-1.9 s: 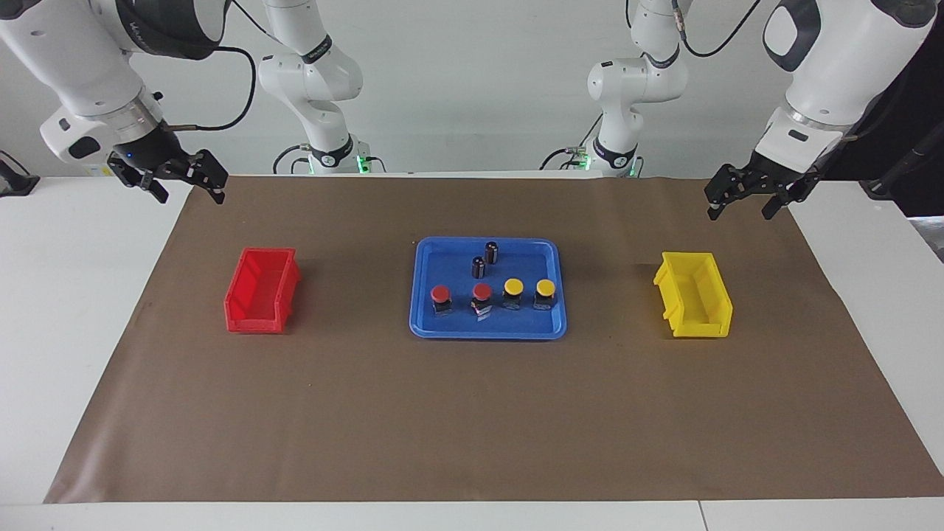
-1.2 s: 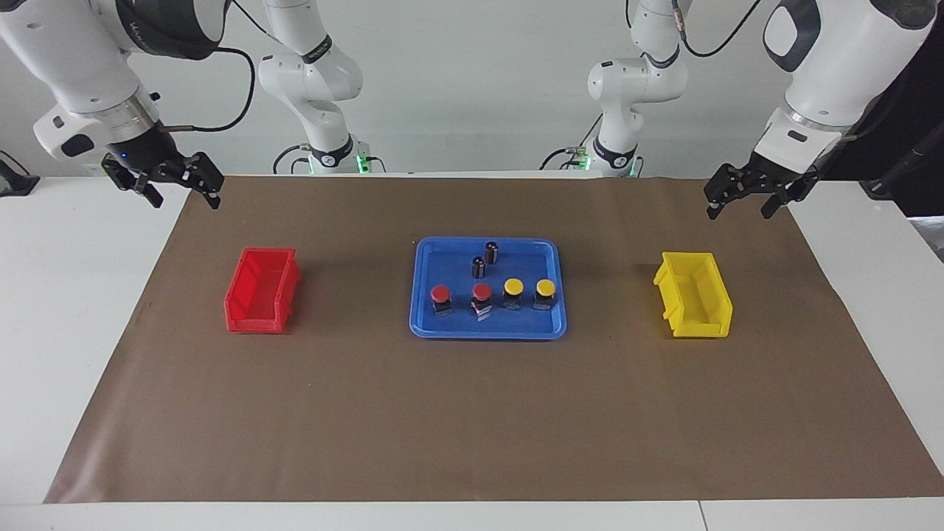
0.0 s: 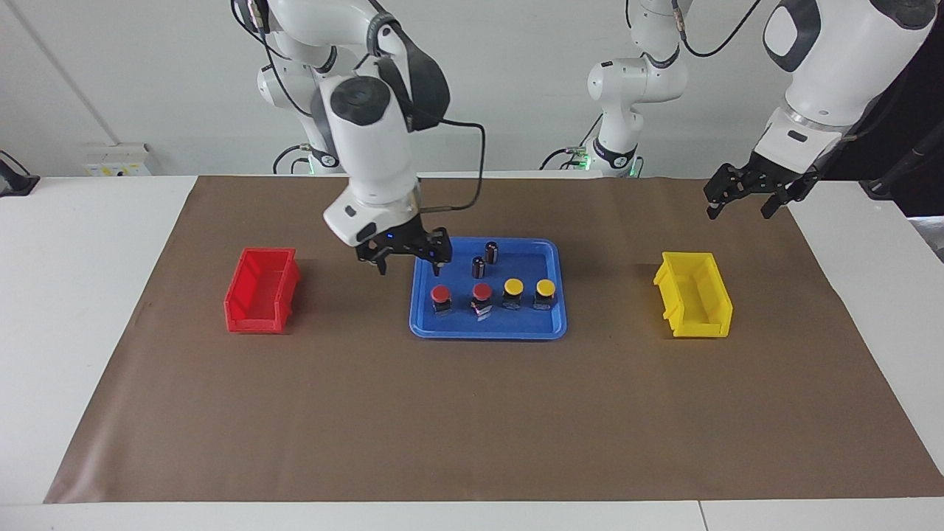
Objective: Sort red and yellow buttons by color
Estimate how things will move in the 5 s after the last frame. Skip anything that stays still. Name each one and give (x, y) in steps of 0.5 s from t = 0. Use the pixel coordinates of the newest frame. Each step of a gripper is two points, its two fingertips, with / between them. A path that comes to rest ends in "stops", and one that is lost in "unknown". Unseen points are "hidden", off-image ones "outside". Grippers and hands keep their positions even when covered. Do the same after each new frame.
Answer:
red push button: (441, 299) (441, 299) (441, 299) (440, 299) (417, 295) (351, 281) (285, 268) (255, 263) (263, 266) stops
yellow push button: (544, 295) (544, 295) (544, 295) (544, 295) (544, 295) (544, 295) (544, 295) (544, 295) (545, 295) (546, 296) (584, 290)
robot's left gripper: (715, 215)/(765, 214) (715, 215)/(765, 214) (715, 215)/(765, 214) (715, 215)/(765, 214) (715, 215)/(765, 214) (715, 215)/(765, 214) (709, 223)/(757, 220) (579, 277)/(616, 273) (538, 291)/(570, 287) (535, 290)/(563, 287) (552, 286)/(569, 282)
robot's right gripper: (382, 270)/(431, 272) (418, 294)/(459, 293) (423, 294)/(456, 291) (426, 299)/(454, 296) (430, 300)/(448, 298) (373, 278)/(393, 274) (239, 255)/(259, 250) (242, 263)/(261, 258) (253, 266)/(272, 262) (250, 268)/(278, 262) (236, 259)/(274, 249)

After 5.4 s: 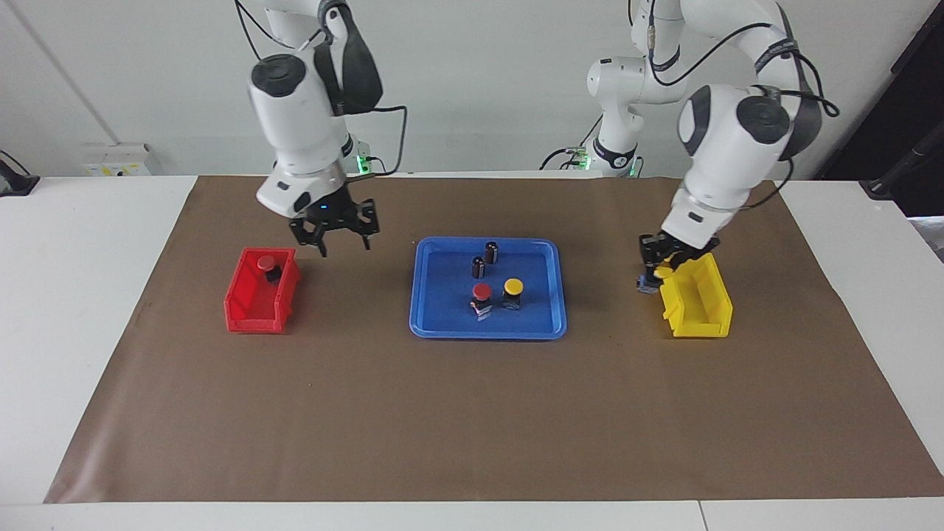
red push button: (481, 301) (481, 301) (481, 301) (481, 301) (478, 300) (403, 286) (275, 276) (257, 283) (258, 289) (263, 295) (264, 296)
yellow push button: (653, 279) (712, 281) (695, 276) (692, 280) stops
yellow push button: (513, 294) (513, 294) (513, 294) (513, 294) (513, 294) (513, 294) (513, 294) (513, 294) (513, 294) (537, 292) (639, 301)
robot's left gripper: (651, 271)/(670, 270) (710, 274)/(727, 273) (692, 270)/(709, 269) (686, 278)/(702, 277) (682, 276)/(712, 275) (698, 255)/(737, 255) (537, 269)/(577, 264) (498, 284)/(536, 278) (501, 292)/(518, 289) (514, 290)/(531, 286) (643, 300)/(662, 296)
robot's right gripper: (327, 254)/(367, 248) (457, 279)/(494, 276) (469, 289)/(503, 285) (466, 295)/(496, 292) (472, 296)/(489, 294) (408, 286)/(428, 284) (254, 269)/(275, 264) (237, 283)/(257, 278) (249, 286)/(269, 282) (253, 292)/(272, 287) (231, 284)/(276, 273)

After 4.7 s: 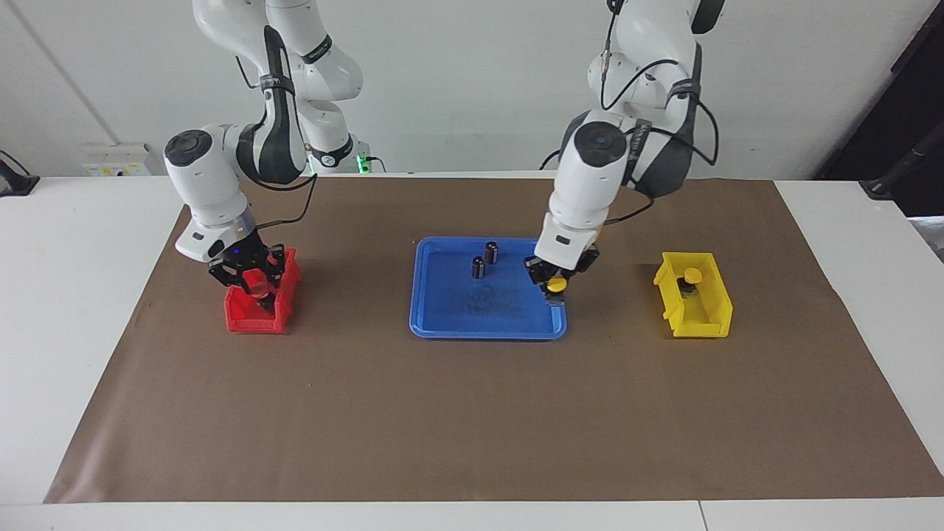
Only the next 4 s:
yellow push button: (555, 291) (686, 306) (714, 309) (712, 306) (704, 307) stops
robot's left gripper: (543, 289)/(561, 284) (687, 305)/(704, 300) (703, 310)/(718, 304) (705, 302)/(720, 297) (697, 302)/(712, 298) (690, 307)/(706, 302) (692, 307)/(710, 302) (696, 306)/(718, 299) (710, 283)/(751, 274)
robot's right gripper: (250, 292)/(275, 286) (215, 267)/(263, 257) (183, 190)/(237, 186) (170, 188)/(224, 185) (168, 189)/(223, 186) (173, 192)/(228, 189) stops

